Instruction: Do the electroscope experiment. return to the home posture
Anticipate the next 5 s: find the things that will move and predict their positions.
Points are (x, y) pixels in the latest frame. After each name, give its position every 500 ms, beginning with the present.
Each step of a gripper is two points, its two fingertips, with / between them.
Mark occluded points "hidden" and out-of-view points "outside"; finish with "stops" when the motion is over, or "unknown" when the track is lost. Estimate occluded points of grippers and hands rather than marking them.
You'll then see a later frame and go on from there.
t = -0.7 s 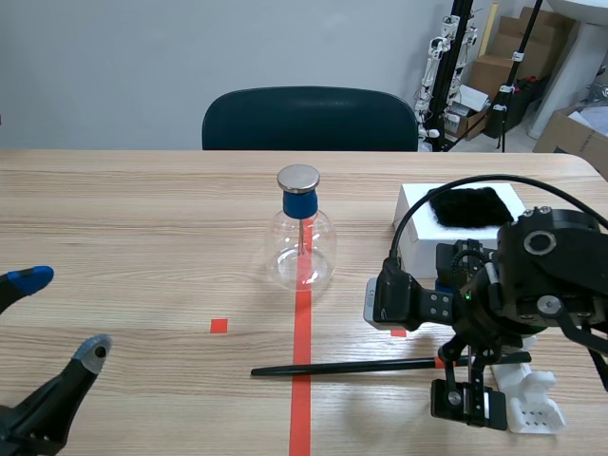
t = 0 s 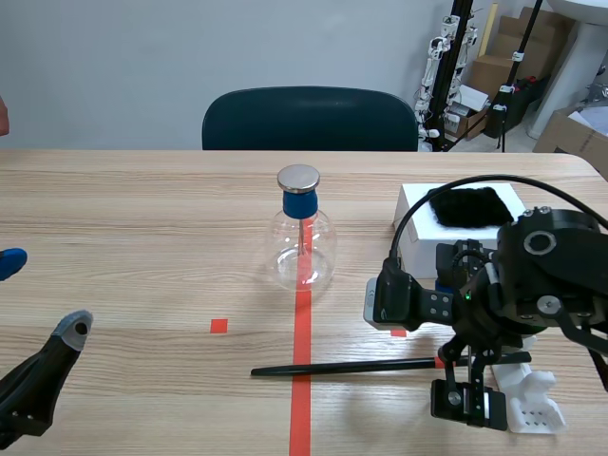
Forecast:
robot's left gripper: (24, 261)/(81, 315) (28, 248)/(92, 308) (39, 240)/(112, 318) (32, 266)/(115, 341) (45, 258)/(134, 337) (43, 258)/(135, 340) stops
robot's right gripper: (439, 393)/(441, 308) (439, 393)/(441, 308) (433, 382)/(434, 296) (414, 367)/(435, 270) (447, 342)/(496, 237) (515, 386)/(579, 285) outside/(569, 328) outside/(550, 333) outside/(563, 313) outside/(568, 307) outside/(568, 307)

